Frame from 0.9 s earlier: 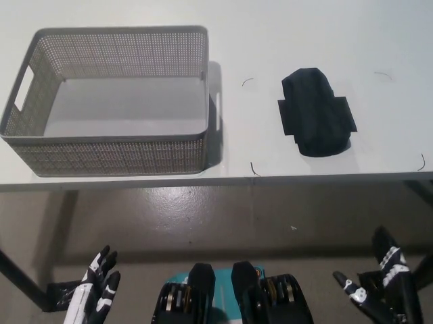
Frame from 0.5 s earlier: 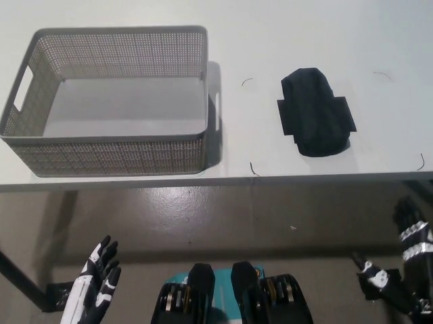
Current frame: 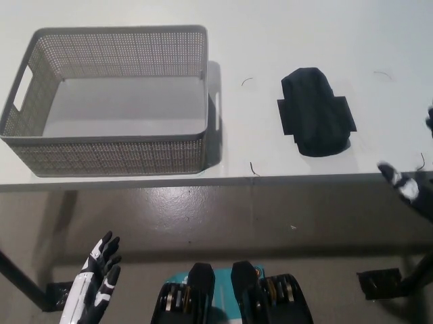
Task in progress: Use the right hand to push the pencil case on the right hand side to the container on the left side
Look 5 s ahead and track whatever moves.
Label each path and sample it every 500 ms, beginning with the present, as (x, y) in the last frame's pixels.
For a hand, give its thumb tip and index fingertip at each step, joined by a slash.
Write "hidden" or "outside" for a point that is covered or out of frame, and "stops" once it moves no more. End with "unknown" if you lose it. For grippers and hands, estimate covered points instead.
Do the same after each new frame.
black pencil case: (316, 113) (317, 112) (318, 111) (318, 111) (315, 111) (281, 114) (234, 120) (218, 123) (223, 121) (231, 120) (236, 120)
left robot hand: (118, 267)/(110, 232) (117, 274)/(112, 237) (120, 273)/(115, 231) (116, 275)/(112, 229) (117, 275)/(112, 228) (117, 273)/(112, 225) (116, 272)/(112, 223) (116, 270)/(111, 220) (113, 269)/(110, 218) (108, 269)/(111, 218) (108, 271)/(112, 218)
right robot hand: (380, 165)/(432, 108) (362, 79)/(409, 32) (328, 64)/(365, 35) (308, 89)/(343, 65) (299, 98)/(334, 74) (268, 97)/(301, 77) (218, 101)/(250, 83) (198, 103)/(230, 86) (203, 101)/(235, 84) (207, 111)/(236, 71) (212, 97)/(246, 47)

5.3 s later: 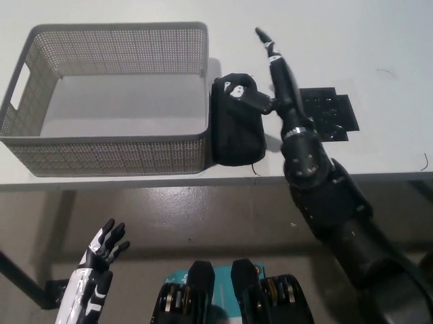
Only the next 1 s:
left robot hand: (109, 272)/(112, 219) (107, 271)/(113, 219) (101, 262)/(110, 210)
right robot hand: (216, 80)/(256, 29) (261, 122)/(307, 64) (326, 227)/(382, 155)

